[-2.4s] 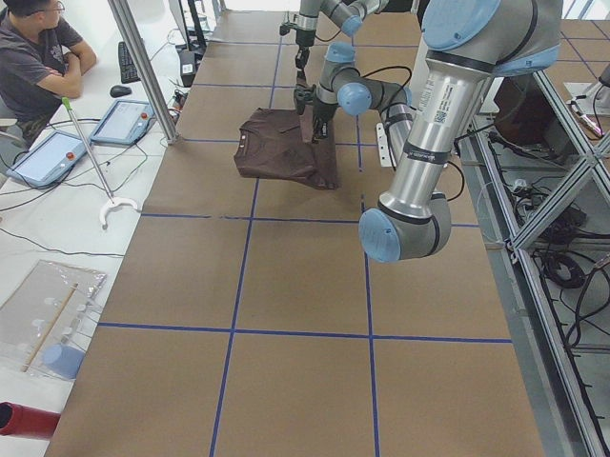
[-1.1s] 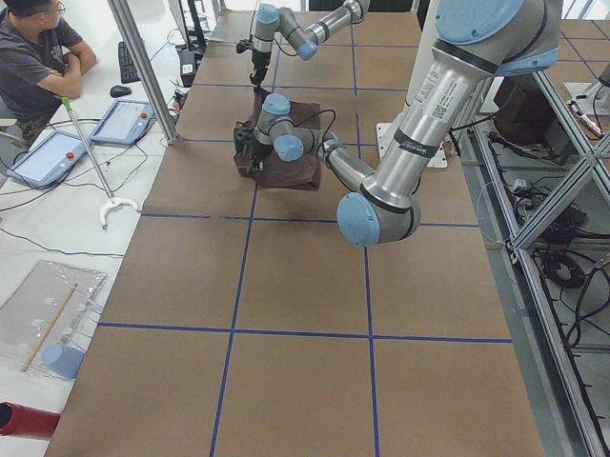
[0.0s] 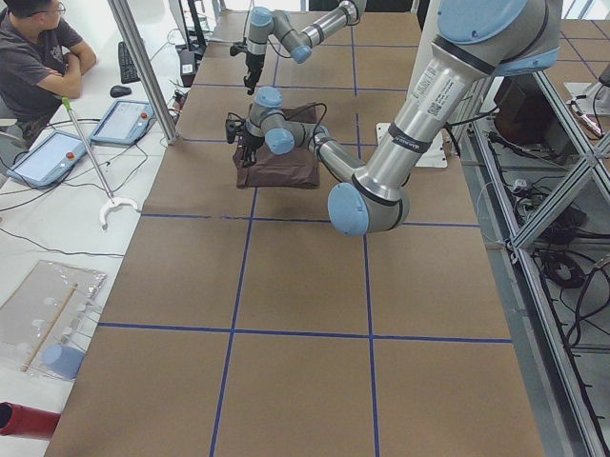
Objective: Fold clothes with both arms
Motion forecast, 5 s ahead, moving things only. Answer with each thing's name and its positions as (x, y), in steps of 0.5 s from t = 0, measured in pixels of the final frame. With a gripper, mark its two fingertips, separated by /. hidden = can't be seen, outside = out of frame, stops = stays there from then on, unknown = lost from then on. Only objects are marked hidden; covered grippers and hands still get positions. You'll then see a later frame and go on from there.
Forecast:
dark brown shirt: (278, 146) (278, 146) (278, 146) (278, 146) (278, 146) (281, 144) (291, 139) (333, 127) (343, 125) stops
robot's left gripper: (244, 167)/(243, 161) (246, 165)/(243, 147) (247, 160)/(245, 141) (247, 158)/(245, 139) (247, 157)/(245, 138) (247, 157)/(246, 138) (247, 156)/(246, 137) (248, 152)/(246, 133) (253, 149)/(252, 129) (301, 150)/(295, 132) (343, 157)/(331, 142)
robot's right gripper: (250, 97)/(251, 95) (260, 96)/(266, 90) (298, 103)/(303, 93) (311, 113)/(315, 103) (309, 113)/(313, 104) (312, 110)/(312, 109) (335, 103)/(335, 103) (390, 102)/(390, 102) (393, 102)/(393, 96) (342, 86)/(348, 81) (318, 77)/(326, 74)

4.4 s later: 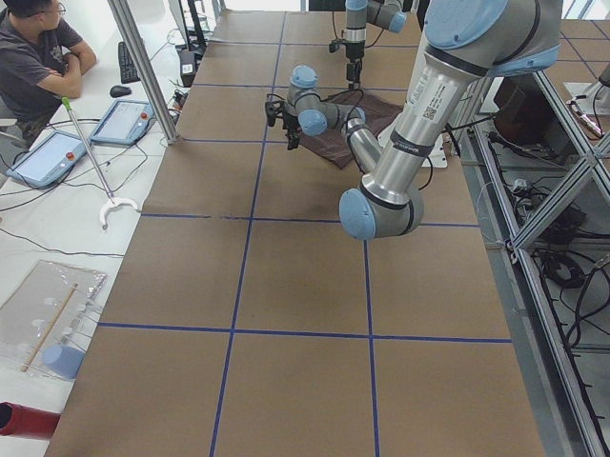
dark brown shirt: (345, 126) (344, 127) (344, 127) (344, 127) (344, 127) (344, 127) (344, 127) (341, 126) (337, 126) (331, 127) (310, 133)
robot's left gripper: (293, 150)/(288, 131) (340, 156)/(329, 141) (344, 163)/(332, 150) (342, 169)/(330, 156) (347, 171)/(338, 159) (351, 170)/(342, 160) (348, 167)/(344, 163) (347, 165)/(346, 163) (341, 161)/(340, 161) (305, 157)/(304, 157) (263, 155)/(263, 155)
robot's right gripper: (348, 89)/(353, 83) (319, 77)/(327, 74) (315, 79)/(323, 76) (314, 79)/(322, 77) (314, 80)/(322, 77) (313, 79)/(321, 77) (312, 80)/(320, 77) (311, 81)/(319, 78) (309, 79)/(318, 76) stops

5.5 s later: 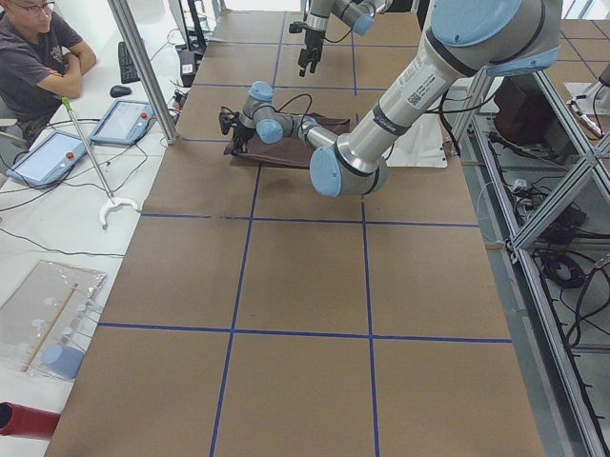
robot's left gripper: (234, 155)/(234, 155) (227, 162)/(227, 162) (220, 166)/(219, 158) (233, 151)/(231, 133) (246, 139)/(244, 119) (248, 138)/(246, 118) (249, 138)/(247, 118) stops
robot's right gripper: (302, 78)/(311, 75) (301, 80)/(310, 76) (302, 83)/(310, 79) (312, 95)/(316, 85) (323, 117)/(324, 103) (329, 128)/(330, 113) (336, 129)/(337, 113) (337, 129)/(337, 113) (337, 127)/(337, 111) stops

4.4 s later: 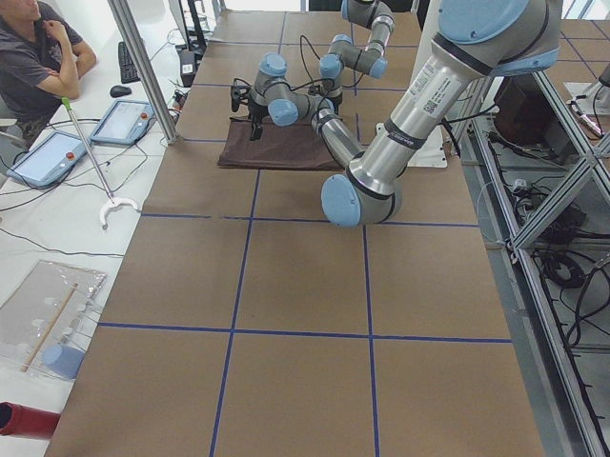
robot's left gripper: (252, 140)/(251, 121) (252, 140)/(251, 121) (256, 141)/(255, 122) (257, 141)/(256, 122) (257, 141)/(256, 122) (257, 141)/(256, 121) (276, 145)/(273, 126) (319, 149)/(308, 133) (341, 160)/(328, 146) (344, 161)/(330, 147) (348, 167)/(335, 153)
robot's right gripper: (336, 126)/(336, 110) (334, 125)/(335, 108) (331, 119)/(331, 103) (330, 115)/(330, 99) (327, 112)/(327, 96) (318, 107)/(319, 92) (308, 98)/(309, 86) (309, 91)/(310, 81) (308, 90)/(309, 80) stops

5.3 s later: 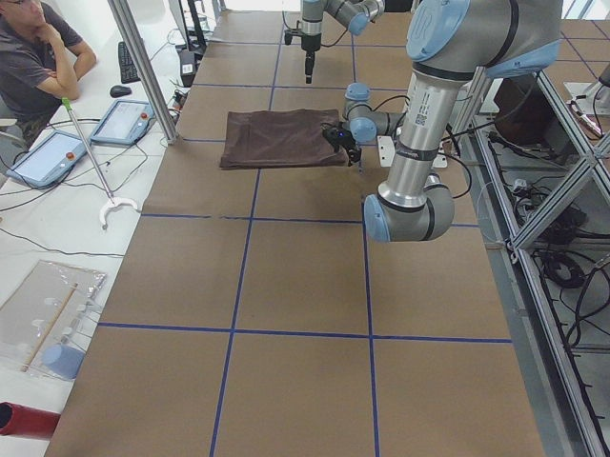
robot's left gripper: (349, 166)/(336, 153) (346, 164)/(338, 156) (341, 159)/(341, 159) (340, 153)/(339, 153) stops
robot's right gripper: (308, 85)/(310, 76) (308, 84)/(309, 75) (308, 84)/(309, 75) (308, 84)/(310, 75) (313, 90)/(319, 81) (323, 104)/(335, 95) (331, 114)/(342, 105) (324, 114)/(335, 104) (324, 119)/(334, 108) stops

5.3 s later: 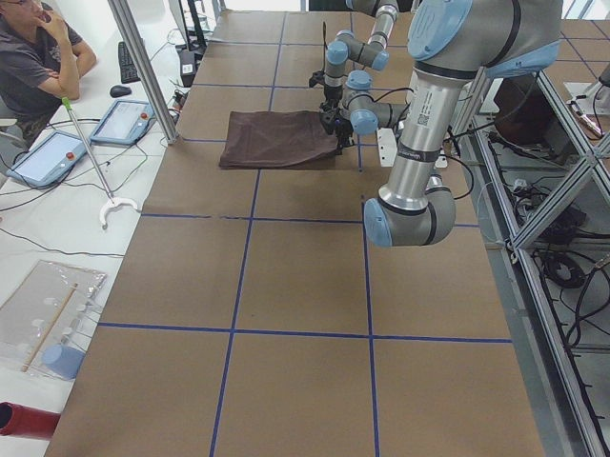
dark brown shirt: (282, 139) (282, 139) (282, 139) (282, 139) (284, 138) (285, 138) (288, 137) (295, 136) (314, 136) (313, 138) (303, 140)
robot's left gripper: (339, 149)/(339, 149) (339, 149)/(339, 149) (339, 149)/(338, 149) (338, 150)/(338, 149) (338, 150)/(338, 149) (338, 150)/(338, 150) (339, 148)/(339, 148) (356, 134)/(355, 133) (377, 130)/(376, 130) (343, 133)/(342, 133) (309, 146)/(309, 145)
robot's right gripper: (325, 122)/(335, 111) (326, 122)/(335, 111) (327, 122)/(336, 112) (327, 122)/(335, 113) (330, 122)/(335, 116) (333, 120)/(333, 120) (332, 118)/(333, 118) (340, 112)/(340, 111) (355, 102)/(355, 102) (330, 106)/(330, 106) (299, 112)/(299, 112)

